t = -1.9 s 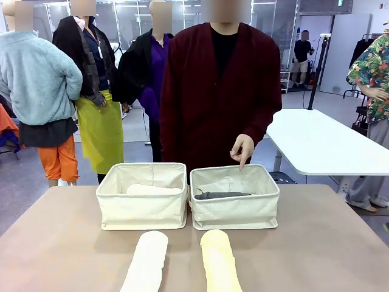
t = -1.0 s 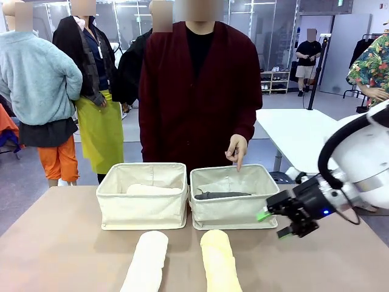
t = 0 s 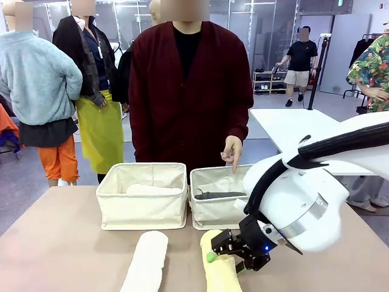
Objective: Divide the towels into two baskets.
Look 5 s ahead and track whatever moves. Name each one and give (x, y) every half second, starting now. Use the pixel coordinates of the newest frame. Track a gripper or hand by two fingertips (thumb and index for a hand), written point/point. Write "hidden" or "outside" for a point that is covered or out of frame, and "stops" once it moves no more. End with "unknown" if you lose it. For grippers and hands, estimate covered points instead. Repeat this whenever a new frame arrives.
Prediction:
rolled yellow towel: (221, 265) (218, 265) (217, 265) (216, 265) (249, 266) (277, 264) (274, 245) (257, 204) (244, 176) (240, 168) (237, 165)
robot's right gripper: (233, 273)/(208, 260) (225, 281)/(199, 269) (220, 278)/(204, 270) (219, 274)/(206, 271) (236, 259)/(224, 266) (280, 257)/(275, 272) (281, 257)/(276, 271) (263, 203)/(262, 216) (239, 167)/(238, 177) (237, 161)/(236, 170) (236, 164)/(236, 173)

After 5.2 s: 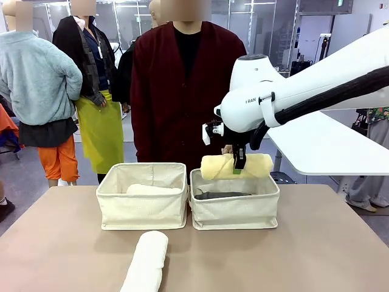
rolled yellow towel: (236, 167) (235, 173) (234, 185) stops
hand on the right: (223, 154)/(233, 171) (223, 154)/(232, 170) outside (228, 164)/(232, 175) outside outside outside outside outside outside outside
robot's right gripper: (235, 165)/(236, 174) (235, 165)/(236, 179) (234, 165)/(235, 180) (235, 164)/(235, 179) (234, 165)/(235, 179) (234, 164)/(235, 179) (257, 163)/(256, 178) (306, 174)/(302, 186) (368, 177)/(372, 175) outside outside

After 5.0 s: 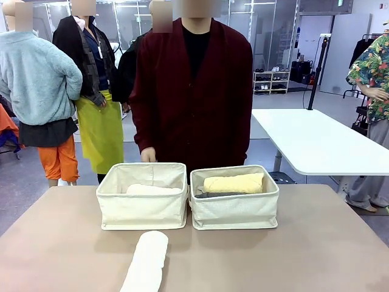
hand on the left: (154, 164)/(148, 170) (151, 149)/(147, 161) (147, 163)/(140, 177) (148, 161)/(140, 176) (141, 159)/(136, 175) (137, 159)/(133, 174) (137, 160)/(132, 176) (137, 160)/(132, 177) (139, 161)/(133, 178) stops
robot's left gripper: outside outside outside (30, 219)/(23, 232) (86, 218)/(67, 226) (128, 237)/(101, 242) (152, 246)/(124, 253) (162, 259)/(133, 265) (167, 270)/(138, 273) (165, 274)/(146, 276) (162, 274)/(147, 274)

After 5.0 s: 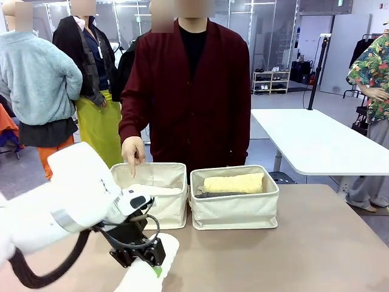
rolled white towel: (147, 271) (91, 263) (72, 252) (83, 224) (104, 186) (125, 168) (134, 166) (136, 168) hidden hidden hidden
robot's left gripper: (162, 274)/(147, 274) (106, 272)/(97, 261) (87, 260)/(85, 246) (85, 246)/(86, 230) (113, 195)/(118, 183) (131, 177)/(133, 167) (139, 176)/(141, 168) (140, 175)/(143, 165) (140, 175)/(144, 161) stops

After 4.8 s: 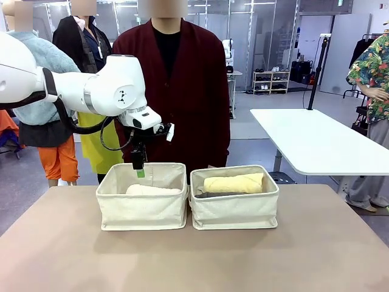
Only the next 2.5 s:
robot's left gripper: (142, 176)/(145, 162) (140, 174)/(142, 159) (112, 173)/(111, 167) (31, 168)/(35, 178) outside/(3, 200) (2, 180)/(11, 199)

